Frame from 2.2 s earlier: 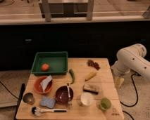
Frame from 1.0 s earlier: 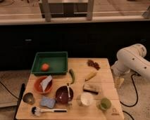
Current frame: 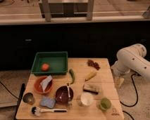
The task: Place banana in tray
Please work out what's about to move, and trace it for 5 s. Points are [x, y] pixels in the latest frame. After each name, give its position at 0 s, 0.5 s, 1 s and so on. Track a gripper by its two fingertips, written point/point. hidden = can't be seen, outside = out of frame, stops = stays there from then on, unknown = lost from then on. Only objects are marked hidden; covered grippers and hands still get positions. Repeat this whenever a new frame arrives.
robot's right gripper: [115, 87]/[112, 70] [115, 87]/[112, 70] [115, 87]/[112, 70] [115, 87]/[112, 70] [115, 87]/[112, 70] [115, 87]/[112, 70] [108, 86]/[105, 70] [105, 85]/[100, 70] [103, 84]/[97, 70] [101, 84]/[95, 70] [100, 84]/[94, 71]

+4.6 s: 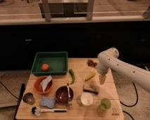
robot's right gripper: [100, 84]/[95, 70] [99, 84]/[94, 71] [99, 85]/[94, 72] [99, 85]/[94, 72] [99, 85]/[94, 73] [99, 85]/[94, 72] [100, 85]/[95, 72] [100, 85]/[95, 73] [100, 85]/[96, 73] [100, 85]/[96, 75] [101, 86]/[97, 74]

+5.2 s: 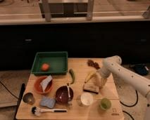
yellow banana: [90, 76] [90, 76] [90, 76] [90, 76] [87, 75] [85, 74] [83, 73] [80, 71] [78, 70] [76, 69] [75, 68]
robot's right gripper: [101, 86]/[96, 73] [100, 84]/[93, 71] [95, 83]/[86, 72] [92, 80]/[87, 74] [90, 77]/[89, 76] [91, 74]/[90, 73] [88, 70]/[88, 69] [86, 69]/[85, 68] [81, 68]/[80, 68] [76, 68]/[75, 67] [72, 68]/[71, 67]

